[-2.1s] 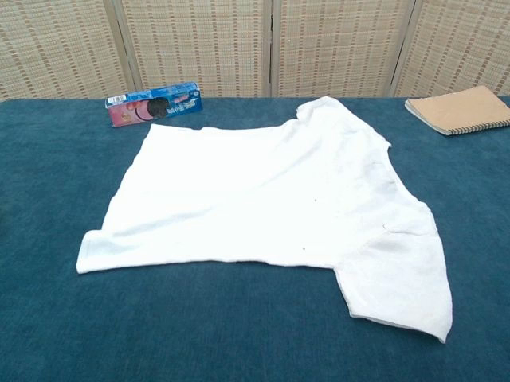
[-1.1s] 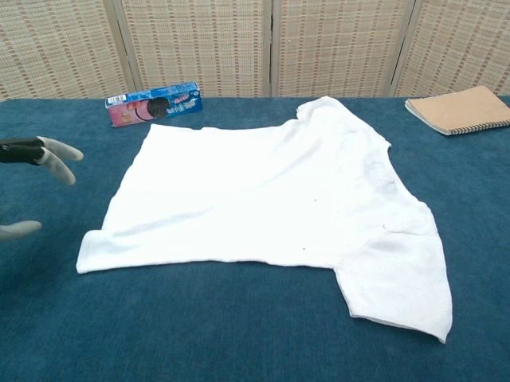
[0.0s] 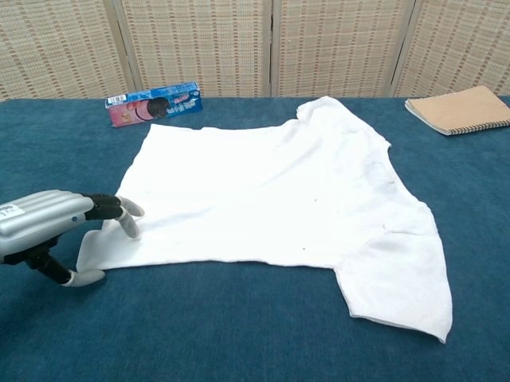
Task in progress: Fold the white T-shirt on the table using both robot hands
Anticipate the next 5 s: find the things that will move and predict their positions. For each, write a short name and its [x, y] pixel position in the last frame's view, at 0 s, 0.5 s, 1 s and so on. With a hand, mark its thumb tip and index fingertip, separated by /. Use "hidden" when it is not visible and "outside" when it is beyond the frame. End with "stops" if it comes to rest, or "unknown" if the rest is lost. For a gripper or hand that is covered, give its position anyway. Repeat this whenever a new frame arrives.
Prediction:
left robot hand: [103, 274]/[135, 236] [107, 271]/[135, 238] [111, 253]/[133, 227] [117, 242]/[124, 233] [120, 238]/[124, 233] [120, 234]/[125, 228] [116, 233]/[120, 226] [114, 232]/[118, 225] [114, 232]/[118, 225] [107, 224]/[110, 219] [61, 215]/[65, 209]
right robot hand: outside outside outside outside outside [508, 235]/[487, 188] [478, 264]/[431, 224] [433, 265]/[398, 232] [419, 260]/[411, 251] [422, 255]/[407, 246] [438, 241]/[421, 229]

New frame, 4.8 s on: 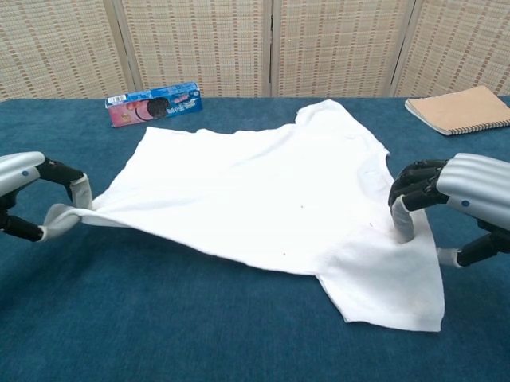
white T-shirt: [278, 207] [295, 213] [306, 235] [297, 265] [294, 272] [283, 258] [264, 261] [255, 252] [245, 244] [234, 237] [234, 235]
left robot hand: [80, 216]/[84, 211] [24, 212]/[27, 207] outside outside outside outside [30, 244]/[37, 239] [66, 225]/[72, 220] [81, 212]/[85, 207] [77, 210]/[81, 204] [76, 207]/[80, 202]
right robot hand: [421, 252]/[406, 240] [471, 218]/[449, 207] outside outside outside [508, 256]/[504, 241] [484, 244]/[467, 233] [456, 226]/[444, 217] [429, 216]/[419, 207] [409, 209]/[401, 201] [393, 197]/[385, 189]

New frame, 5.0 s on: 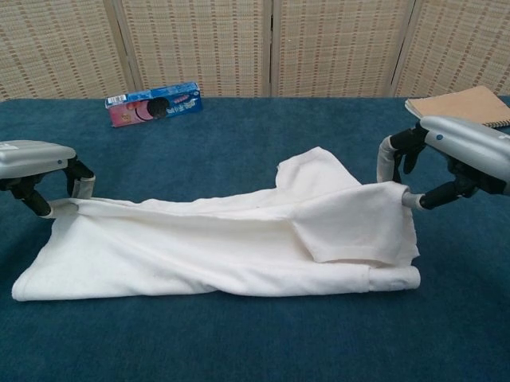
white T-shirt: [234, 236] [233, 234] [232, 231] [228, 231] stops
left robot hand: [76, 207]/[80, 202] [74, 207]/[78, 202] [71, 202]/[78, 196] [68, 201]/[83, 189] [35, 194]/[68, 145] [5, 196]/[24, 133] [0, 196]/[9, 131] outside outside outside outside
right robot hand: [394, 197]/[385, 189] [389, 196]/[381, 187] [385, 182]/[377, 174] [379, 180]/[372, 172] [372, 179]/[365, 171] [368, 177]/[361, 170] [364, 180]/[358, 173] [369, 186]/[341, 137] [383, 206]/[345, 168] [396, 217]/[365, 194] [384, 224]/[358, 204]

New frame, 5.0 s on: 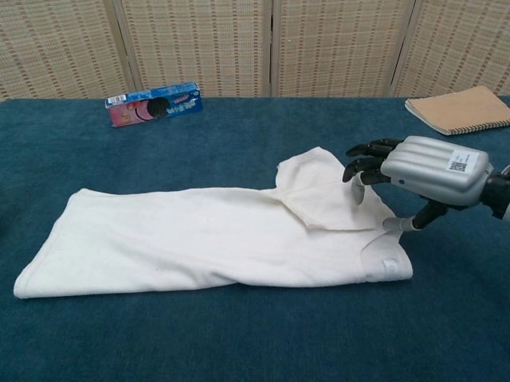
left robot hand: outside outside outside outside outside outside outside outside [4, 207]/[36, 158] [23, 225]/[70, 184] [31, 234]/[79, 194]
right robot hand: [384, 224]/[358, 204] [375, 228]/[350, 207] [371, 222]/[363, 211] [365, 188]/[363, 180] [347, 169]/[347, 162] [336, 155]/[337, 149] [332, 139]/[320, 95] [357, 95]/[335, 24] [455, 48]/[435, 0] [486, 67]/[458, 1] [506, 100]/[479, 37]

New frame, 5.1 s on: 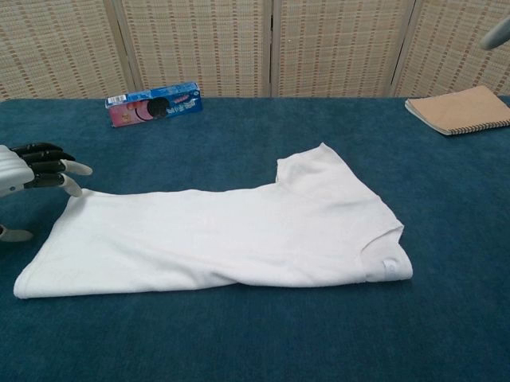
white T-shirt: [225, 231] [225, 231] [225, 231] [225, 231] [224, 231] [219, 230] [189, 227] [181, 226] [199, 222] [231, 216] [247, 223]
left robot hand: [32, 236]/[80, 195] [41, 238]/[91, 196] [53, 240]/[102, 197] [61, 242]/[99, 213] [67, 236]/[92, 222] [56, 229]/[78, 216] [12, 216]/[33, 203] [10, 199]/[30, 188] [85, 170]/[107, 162] [167, 131]/[191, 123] [239, 150]/[258, 135]
right robot hand: [508, 107]/[483, 46] [508, 99]/[493, 38] [508, 97]/[503, 37] outside outside outside [508, 99]/[505, 38] outside outside outside outside

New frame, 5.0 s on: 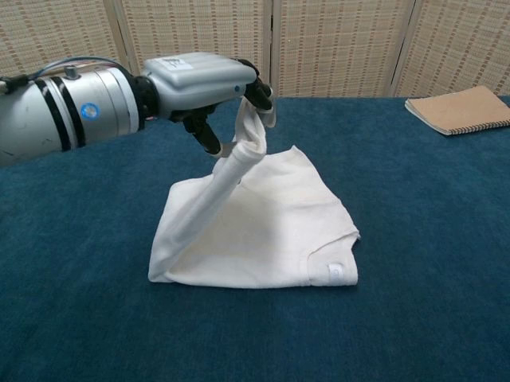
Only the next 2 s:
white T-shirt: [247, 223] [251, 227] [257, 230] stops
left robot hand: [239, 150]/[258, 135] [273, 186]/[292, 170] [298, 203]/[321, 179] [299, 197]/[338, 138] [203, 155]/[231, 85]

